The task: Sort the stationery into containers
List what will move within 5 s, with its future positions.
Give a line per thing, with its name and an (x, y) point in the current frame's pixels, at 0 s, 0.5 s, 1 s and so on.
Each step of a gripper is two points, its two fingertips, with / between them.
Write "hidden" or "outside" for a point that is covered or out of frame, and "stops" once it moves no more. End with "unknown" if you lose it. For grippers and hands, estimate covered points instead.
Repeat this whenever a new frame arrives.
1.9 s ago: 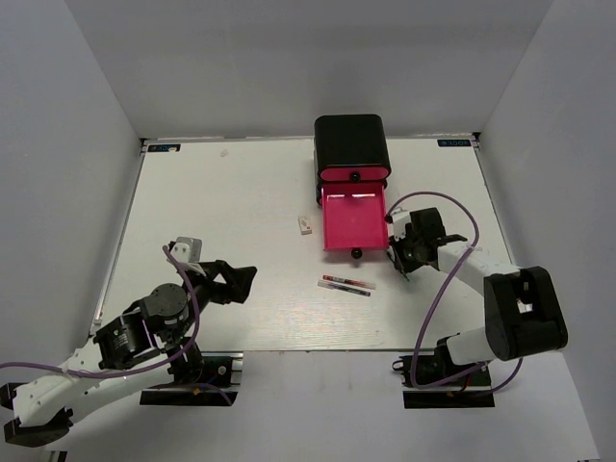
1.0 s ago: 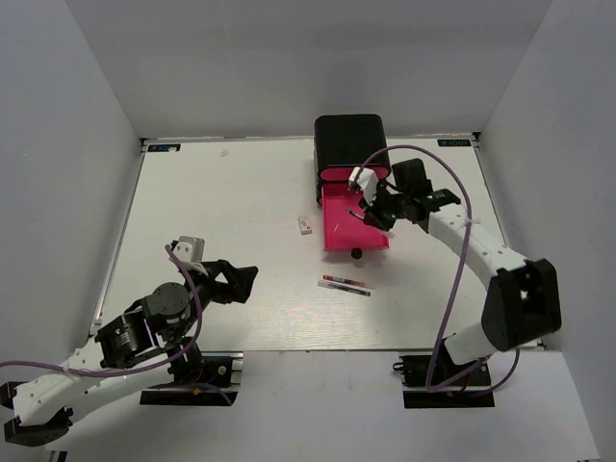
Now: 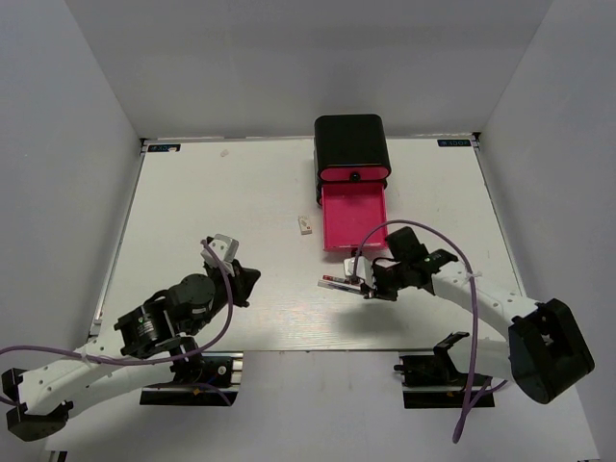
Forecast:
red pen: (348, 281) (348, 281) (348, 281) (344, 287) (337, 235) hidden (355, 239) (355, 239) hidden hidden (355, 239)
robot's left gripper: (259, 271)/(259, 271) (259, 272)/(264, 274) (260, 272)/(271, 277) (281, 285)/(294, 299) (306, 296)/(317, 314) (327, 292)/(334, 313) (334, 290)/(340, 312) (341, 293)/(344, 304) (346, 294)/(346, 295) (370, 235)/(370, 236) (354, 215)/(355, 216)
robot's right gripper: (364, 296)/(363, 295) (360, 283)/(361, 279) (360, 285)/(360, 280) (356, 287)/(356, 287) (348, 240)/(348, 239) (358, 224)/(359, 223) (369, 229)/(378, 216) (387, 230)/(399, 218) (387, 233)/(398, 220) (399, 223)/(412, 213) (405, 225)/(421, 215)

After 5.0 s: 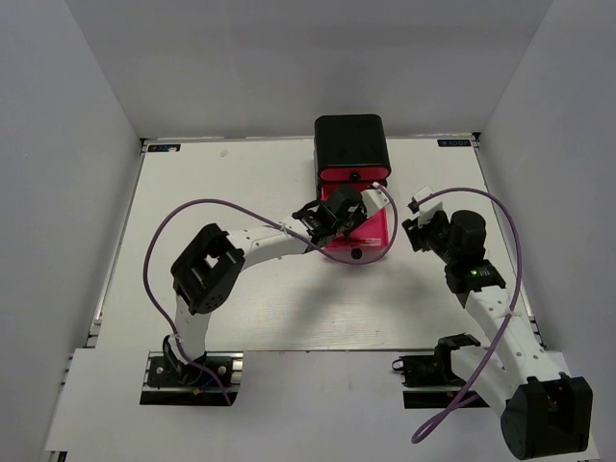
dark green pen: hidden (359, 243) (357, 243) (357, 243) (357, 243) (357, 240) (355, 235) (354, 224) (350, 214) stops
red pen: (355, 239) (355, 239) (355, 239) (355, 239) (355, 239) (355, 237) (353, 233) (352, 222) (349, 213) stops
purple pen: hidden (356, 238) (355, 238) (355, 238) (355, 238) (355, 236) (353, 231) (352, 221) (349, 212) stops
pink drawer with knob: (354, 219) (354, 219) (354, 219) (354, 219) (354, 219) (354, 216) (353, 212) (352, 205) (350, 197) stops
robot's left gripper: (354, 215)/(355, 216) (347, 202)/(360, 219) (271, 220)/(296, 235) (234, 250)/(263, 264) (234, 251)/(263, 266) (234, 251)/(263, 265) (234, 251)/(263, 265) (234, 251)/(263, 265) (234, 251)/(263, 266) (267, 260)/(269, 261) (321, 275)/(321, 275)
robot's right gripper: (405, 225)/(421, 215) (394, 237)/(411, 222) (382, 266)/(390, 244) (377, 265)/(383, 242) (373, 254)/(377, 234) (372, 244)/(372, 244) (372, 239)/(372, 239) (370, 229)/(370, 229) (365, 217)/(365, 190) (370, 208)/(380, 177) (393, 210)/(393, 210)

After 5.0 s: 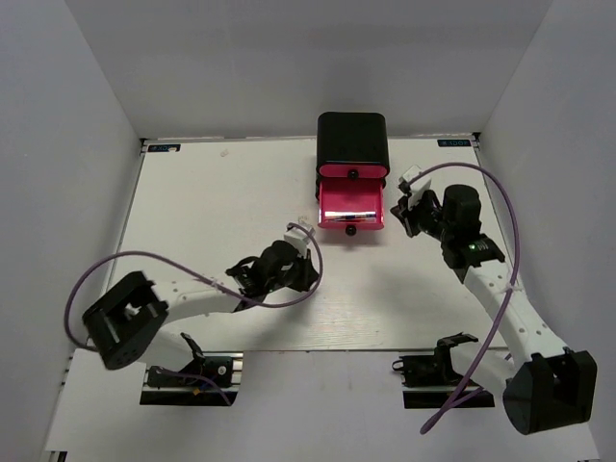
dark green pen: (351, 218) (351, 218) (351, 218) (354, 214) (356, 205) hidden hidden hidden hidden hidden hidden
red pen: (350, 216) (350, 216) (350, 216) (353, 212) (355, 204) (355, 196) hidden hidden hidden hidden hidden
purple pen: (350, 216) (350, 216) (350, 216) (353, 212) (355, 204) (355, 196) hidden hidden hidden hidden hidden
pink drawer with knob: (351, 198) (351, 198) (351, 198) (353, 195) (355, 186) (354, 177) (354, 170) (354, 162) stops
robot's left gripper: (318, 275)/(318, 275) (346, 255)/(347, 255) (349, 237)/(356, 236) (352, 231)/(360, 230) (355, 221)/(363, 219) (351, 210)/(360, 208) (349, 198)/(359, 195) (349, 191)/(358, 188) (334, 218)/(345, 215) (337, 215)/(351, 211) (343, 209)/(359, 205)
robot's right gripper: (392, 208)/(392, 208) (401, 214)/(401, 214) (402, 215)/(402, 215) (403, 215)/(403, 215) (404, 214)/(404, 214) (404, 216)/(404, 216) (405, 216)/(405, 216) (406, 216)/(406, 216) (395, 225)/(417, 210) stops

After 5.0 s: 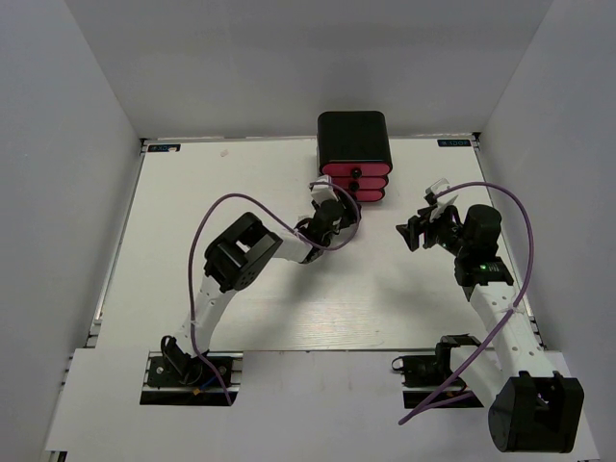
pink drawer with knob: (352, 173) (352, 173) (352, 173) (352, 180) (351, 191) stops
robot's left gripper: (343, 209)/(359, 205) (341, 203)/(356, 197) (347, 198)/(354, 194) (344, 204)/(352, 200) (345, 221)/(354, 219) (337, 228)/(353, 226) (314, 234)/(320, 234) (294, 234)/(313, 232) (304, 222)/(311, 221) (298, 227)/(306, 226) (340, 190)/(348, 192)

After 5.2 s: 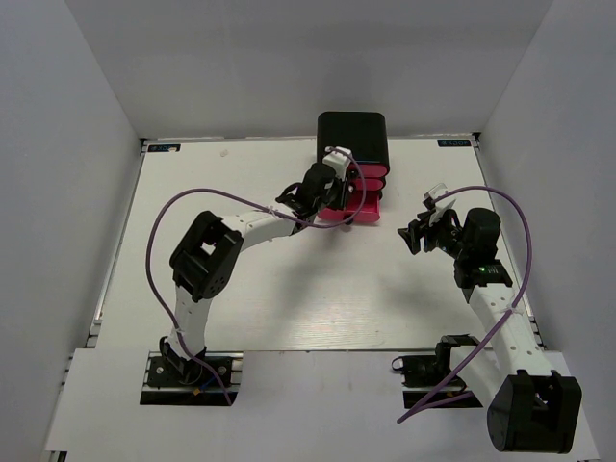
pink drawer with knob: (350, 195) (350, 195) (350, 195) (350, 195) (350, 195) (350, 195) (350, 195) (350, 194) (350, 188) (351, 178) (352, 173)
robot's left gripper: (340, 191)/(348, 193) (331, 189)/(339, 191) (329, 192)/(340, 195) (331, 196)/(331, 196) (324, 239)/(335, 238) (339, 239)/(349, 236) (342, 229)/(353, 225) (346, 219)/(353, 217) (348, 214)/(355, 212) (349, 204)/(356, 201) (348, 199)/(355, 196)
robot's right gripper: (399, 228)/(418, 215) (399, 228)/(418, 215) (399, 228)/(418, 215) (392, 238)/(408, 223) stops

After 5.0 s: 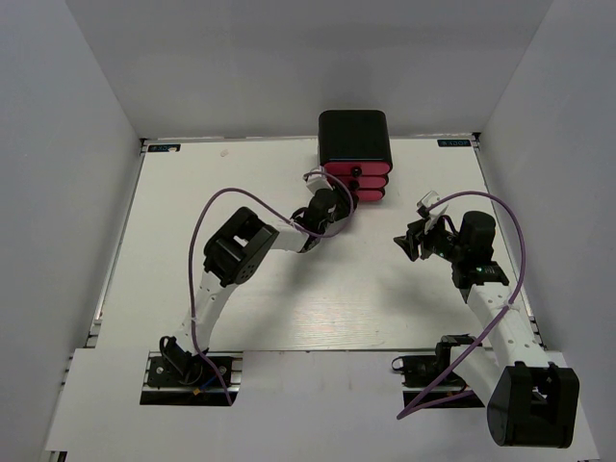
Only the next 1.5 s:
robot's left gripper: (348, 200)/(355, 196) (347, 198)/(357, 192) (336, 219)/(349, 213) (294, 226)/(320, 231)
robot's right gripper: (395, 237)/(408, 225) (395, 237)/(408, 225) (394, 239)/(412, 223) (401, 234)/(425, 220)

